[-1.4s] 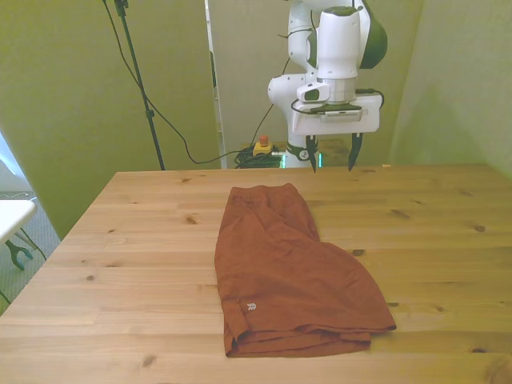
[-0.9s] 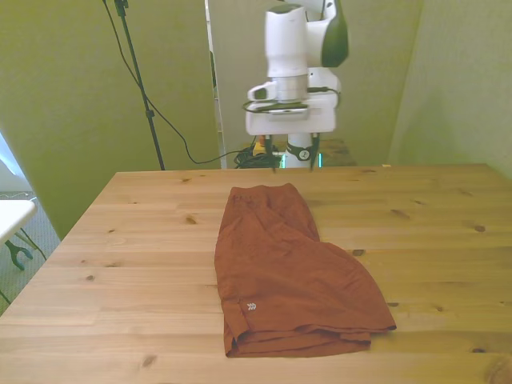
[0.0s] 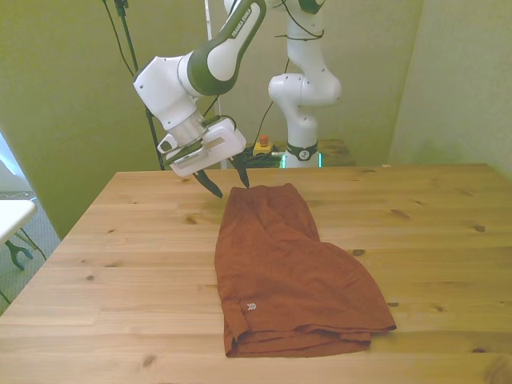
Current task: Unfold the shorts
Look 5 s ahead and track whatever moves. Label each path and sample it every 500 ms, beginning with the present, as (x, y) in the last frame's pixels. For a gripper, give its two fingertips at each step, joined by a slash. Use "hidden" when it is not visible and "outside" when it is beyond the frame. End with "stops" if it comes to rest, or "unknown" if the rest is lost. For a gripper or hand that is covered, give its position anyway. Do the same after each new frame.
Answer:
rust-orange shorts: (291, 278) (291, 278) (291, 277) (293, 276) (300, 276) (308, 273) stops
gripper: (221, 194)/(246, 185) (235, 199)/(257, 189) (240, 197)/(252, 192) (262, 179)/(263, 178) (314, 168)/(314, 168) (366, 175)/(366, 175) (361, 184)/(375, 177) (277, 235)/(317, 234) (254, 267)/(290, 289) (263, 286)/(300, 310) (269, 289)/(307, 312)

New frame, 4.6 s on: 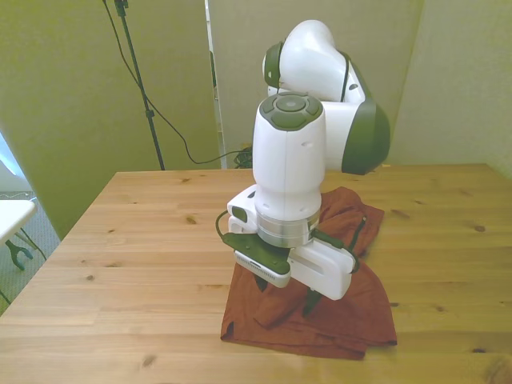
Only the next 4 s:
rust-orange shorts: (310, 277) (310, 277) (310, 277) (310, 276) (320, 277) (345, 280) (350, 282) stops
gripper: (267, 286)/(304, 310) (270, 291)/(304, 311) (276, 295)/(296, 306) (306, 299)/(312, 301) (411, 291)/(411, 291) (470, 305)/(470, 305) (491, 296)/(509, 297) (442, 238)/(490, 241) (432, 212)/(493, 212)

